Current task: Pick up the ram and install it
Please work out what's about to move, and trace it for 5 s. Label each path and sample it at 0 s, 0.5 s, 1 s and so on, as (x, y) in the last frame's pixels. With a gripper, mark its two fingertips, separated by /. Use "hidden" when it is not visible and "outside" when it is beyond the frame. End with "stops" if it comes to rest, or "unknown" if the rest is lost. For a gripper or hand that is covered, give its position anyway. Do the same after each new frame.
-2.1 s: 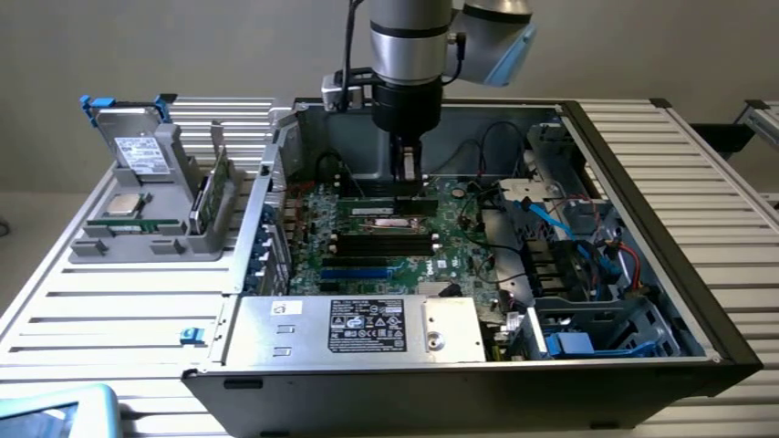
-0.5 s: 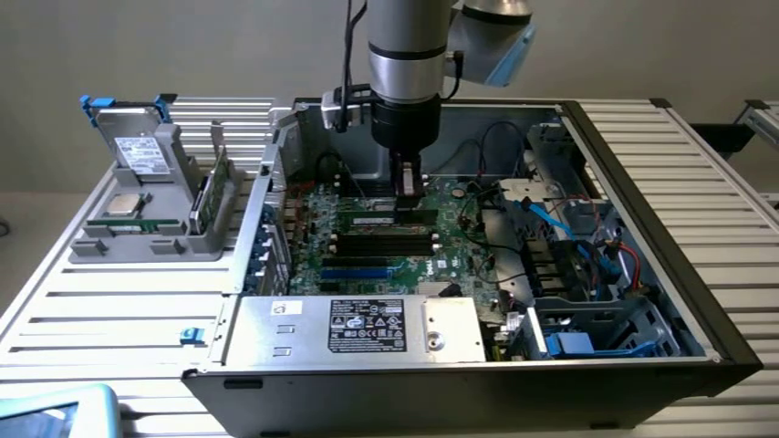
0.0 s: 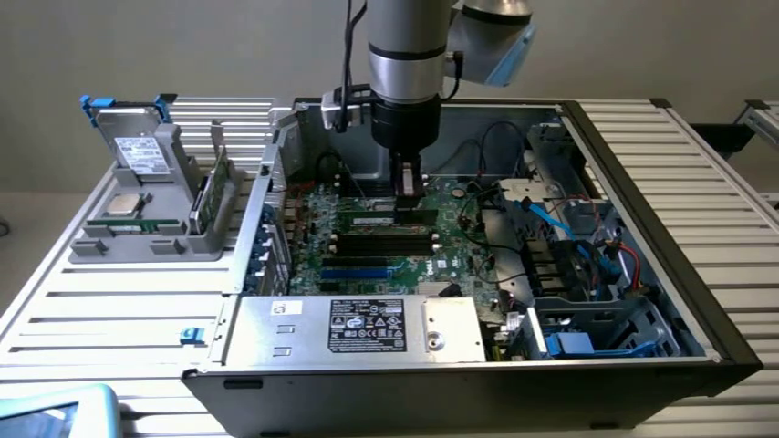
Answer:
green RAM stick: (388, 219) (388, 223) (387, 226) (387, 228) (387, 229) (386, 231) stops
gripper: (402, 216)/(403, 218) (402, 221)/(402, 223) (401, 223)/(402, 225) (401, 225)/(402, 227) (401, 226)/(401, 228) (400, 228)/(401, 230) stops

